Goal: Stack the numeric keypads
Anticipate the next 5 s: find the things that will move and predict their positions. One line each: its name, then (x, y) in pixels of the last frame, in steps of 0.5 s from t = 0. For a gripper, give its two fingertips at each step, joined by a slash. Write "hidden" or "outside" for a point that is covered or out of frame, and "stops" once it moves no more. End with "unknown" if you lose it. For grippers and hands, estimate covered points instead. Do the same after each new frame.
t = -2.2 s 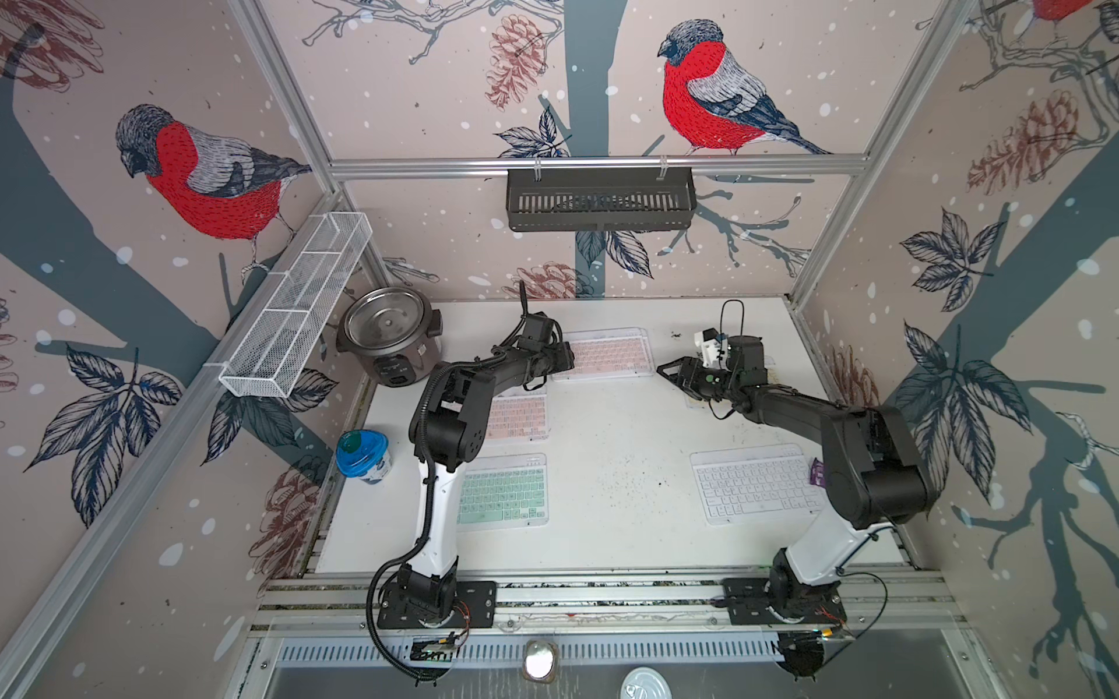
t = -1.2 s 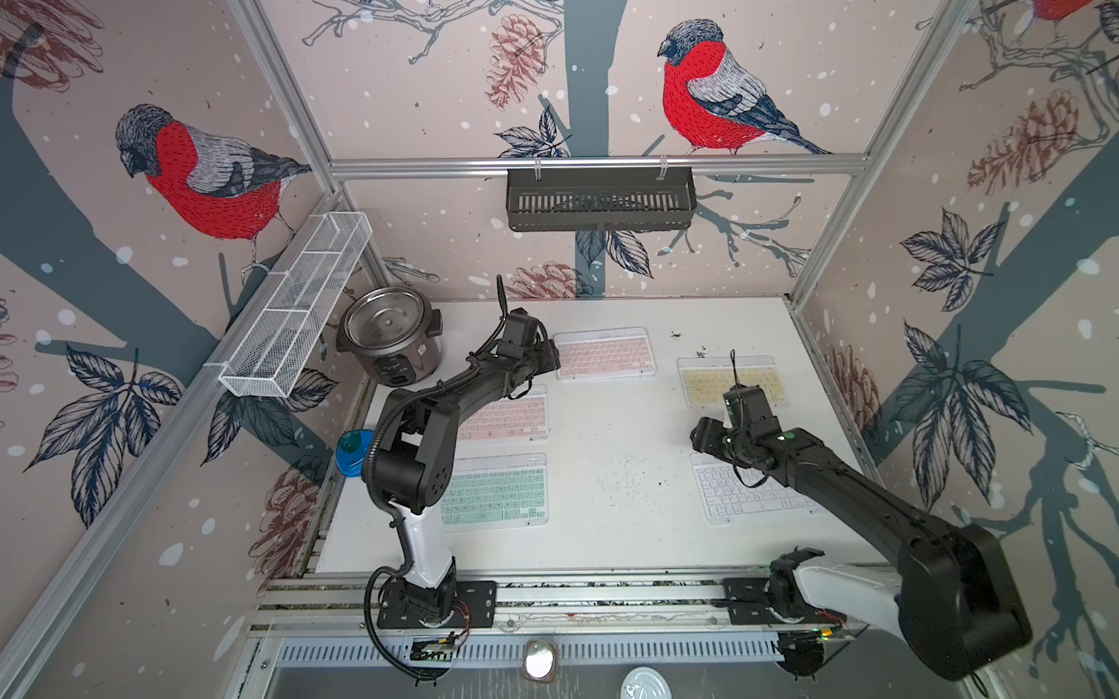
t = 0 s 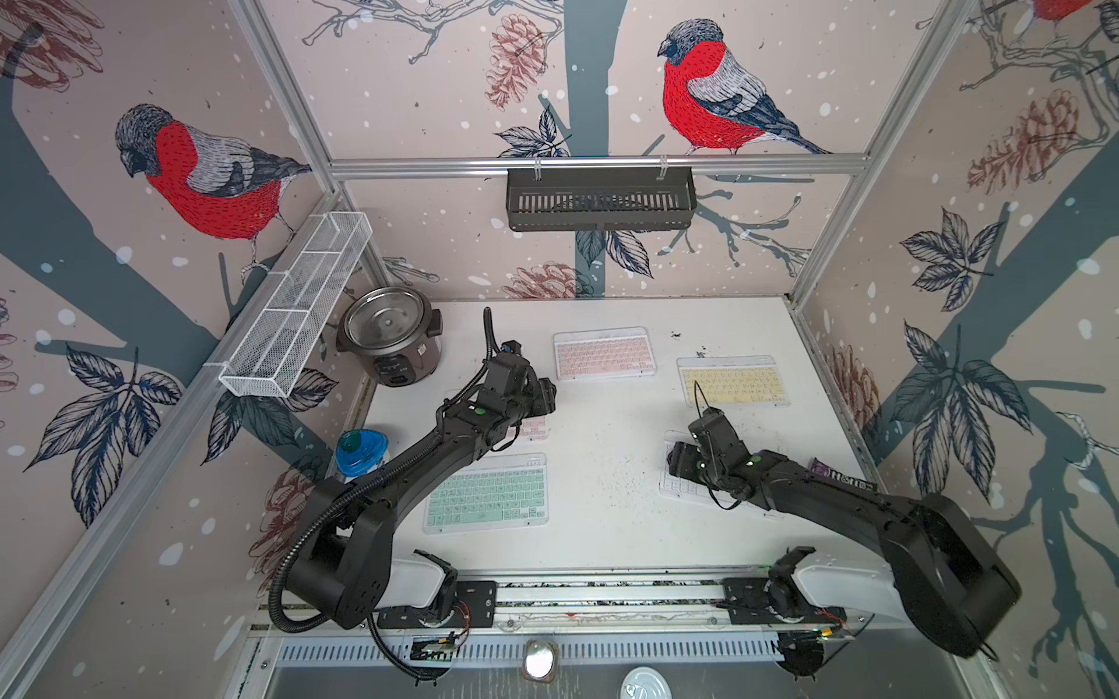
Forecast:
white keyboard: (719, 467) (671, 458) (631, 444) (628, 442) (624, 441) stops
robot's left gripper: (529, 392)/(554, 388) (527, 401)/(551, 396) (524, 412)/(549, 407) (542, 431)/(567, 428) (558, 436)/(581, 432) stops
robot's right gripper: (670, 459)/(698, 467) (625, 445)/(651, 450) (590, 432)/(613, 438) (624, 400)/(646, 407) (671, 411)/(696, 420) (654, 432)/(679, 437) (662, 433)/(686, 441) (652, 437)/(677, 441) (656, 436)/(681, 442) (649, 436)/(673, 442) (648, 436)/(666, 446)

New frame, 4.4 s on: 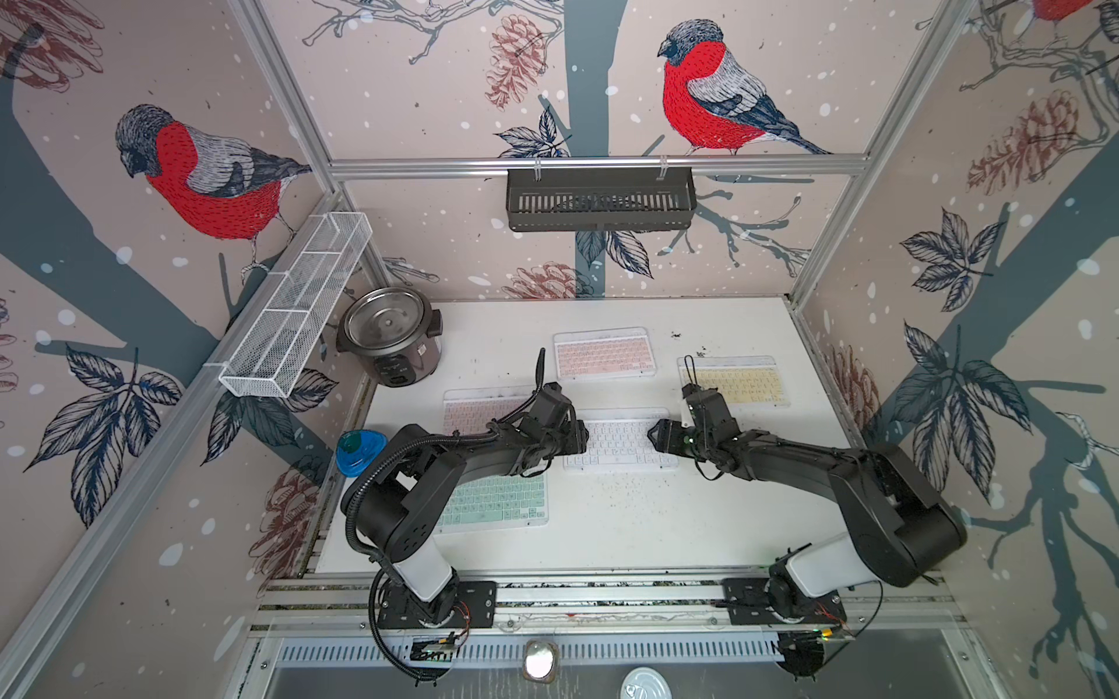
white keyboard: (617, 439) (617, 440) (615, 439) (613, 439) (623, 441) (680, 453) (682, 455) (659, 457) (651, 458) stops
robot's left gripper: (566, 439)/(588, 437) (562, 437)/(585, 434) (559, 436)/(582, 433) (558, 436)/(581, 435) (558, 437)/(581, 435) (585, 454)/(606, 454) stops
robot's right gripper: (648, 435)/(673, 440) (648, 435)/(668, 445) (649, 435)/(665, 446) (649, 431)/(663, 443) (650, 425)/(663, 435) (648, 425)/(660, 432) (716, 425)/(749, 446) (682, 433)/(717, 447) (680, 446)/(716, 461) (667, 453)/(704, 461) (675, 443)/(699, 458)

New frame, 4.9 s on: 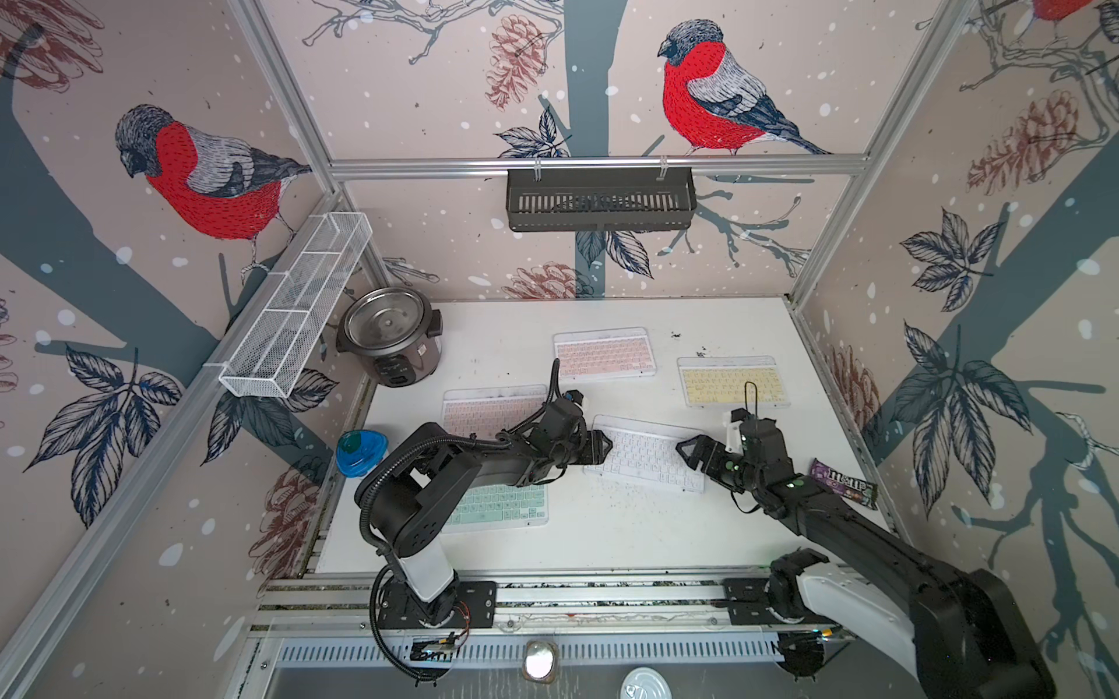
white keyboard: (649, 453) (659, 440) (661, 437) (659, 440) (657, 440) (655, 439) (656, 429) (654, 393) (638, 349) (610, 340) (606, 343)
robot's left gripper: (591, 451)/(612, 450) (597, 453)/(617, 453) (599, 455)/(618, 455) (596, 456)/(616, 455) (596, 456)/(615, 455) (596, 456)/(615, 455) (581, 443)/(601, 439) (559, 430)/(579, 425) (533, 427)/(554, 420) (520, 430)/(543, 421) (519, 435)/(541, 427)
robot's right gripper: (675, 446)/(701, 461) (666, 441)/(681, 452) (672, 437)/(688, 446) (679, 443)/(696, 451) (686, 445)/(697, 451) (690, 447)/(695, 450) (693, 438)/(694, 438) (692, 402)/(693, 403) (673, 355)/(674, 356) (641, 336)/(642, 337) (637, 336)/(638, 337)

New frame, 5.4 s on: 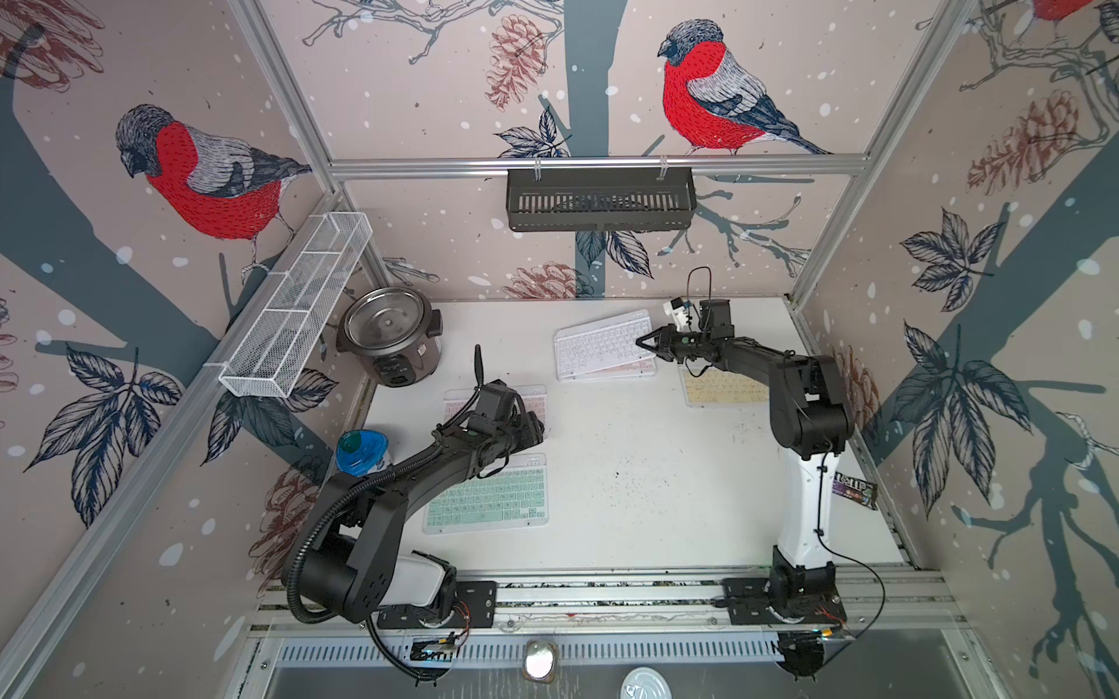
mint green keyboard: (488, 493) (488, 493) (488, 493) (488, 493) (488, 493) (488, 493) (488, 493) (488, 493) (495, 489) (526, 478) (580, 468)
robot's left gripper: (520, 435)/(542, 426) (521, 435)/(543, 426) (523, 436)/(544, 427) (523, 437)/(544, 428) (525, 439)/(547, 431) (530, 455)/(553, 448) (527, 469)/(550, 462) (525, 467)/(549, 461) (531, 475)/(556, 470) (563, 462)/(587, 459) (617, 452)/(640, 451)
robot's right gripper: (636, 341)/(639, 344) (638, 340)/(645, 346) (640, 339)/(651, 348) (644, 340)/(657, 349) (650, 333)/(664, 342) (641, 363)/(659, 367) (639, 398)/(660, 401) (640, 402)/(661, 405) (638, 407)/(659, 410) (641, 406)/(662, 410) (668, 411)/(688, 419)

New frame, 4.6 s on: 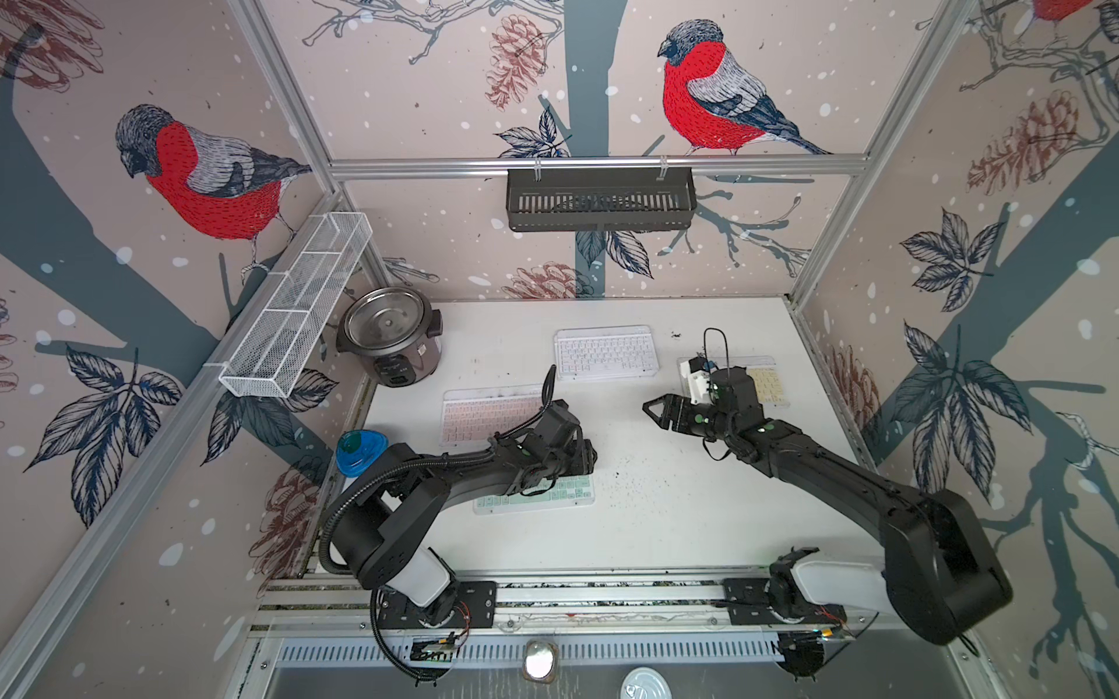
mint green keyboard: (533, 475) (592, 467) (617, 461) (619, 460) (619, 460) (619, 459) (618, 456) (617, 454) (615, 454) (615, 452) (612, 444)
robot's left gripper: (572, 460)/(595, 458) (628, 449)/(650, 448) (654, 432)/(677, 431) (577, 462)/(602, 457) (557, 476)/(582, 470) (559, 471)/(584, 466) (562, 467)/(587, 461) stops
robot's right gripper: (644, 406)/(665, 411) (673, 410)/(693, 418) (684, 417)/(706, 426) (657, 442)/(684, 445) (649, 449)/(678, 449) (644, 451)/(672, 450) (644, 451)/(672, 453) (646, 444)/(670, 449) (650, 449)/(670, 456) (651, 445)/(669, 456) (652, 429)/(666, 439)

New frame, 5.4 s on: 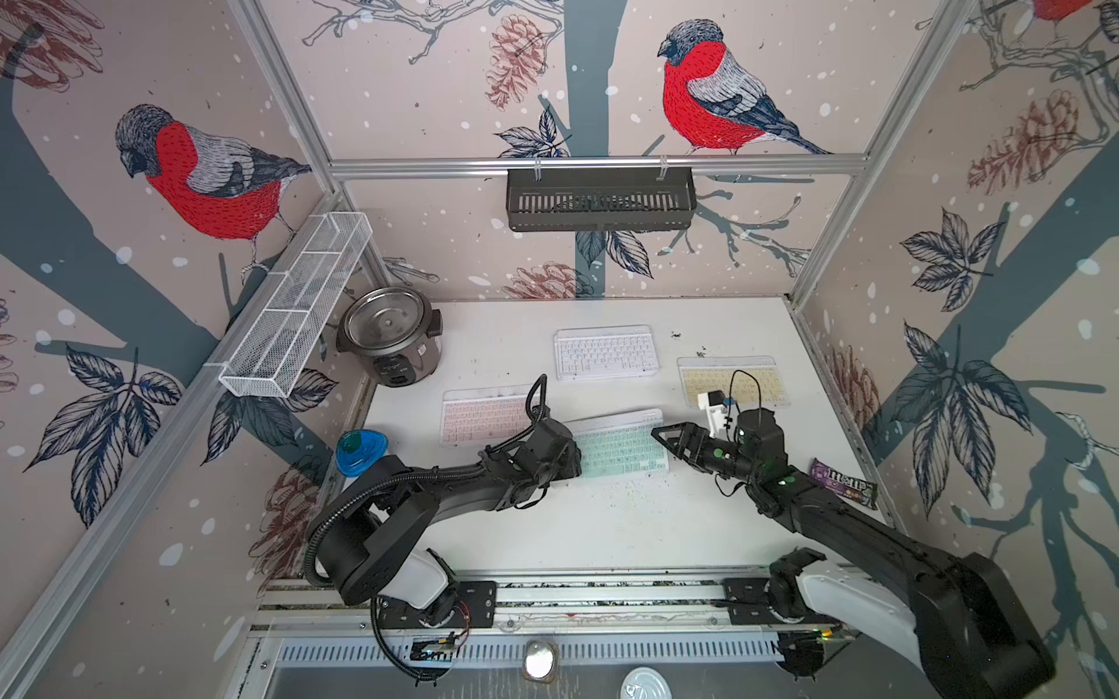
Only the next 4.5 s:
mint green keyboard: (610, 446) (636, 461) (638, 461) (638, 453) (638, 445) (657, 456) (659, 456) (657, 456) (649, 458) (642, 460)
robot's left gripper: (556, 461)/(581, 457) (572, 466)/(595, 462) (577, 466)/(600, 462) (583, 466)/(607, 463) (577, 462)/(601, 460) (592, 472)/(615, 470) (593, 474)/(616, 471) (597, 475)/(620, 472) (583, 467)/(605, 462) (584, 468)/(606, 464)
robot's right gripper: (652, 432)/(665, 442) (655, 450)/(675, 462) (677, 449)/(706, 462) (663, 461)/(694, 467) (671, 427)/(688, 439) (662, 447)/(673, 458) (677, 431)/(712, 441) (678, 442)/(716, 445) (659, 456)/(696, 459) (659, 457)/(695, 460)

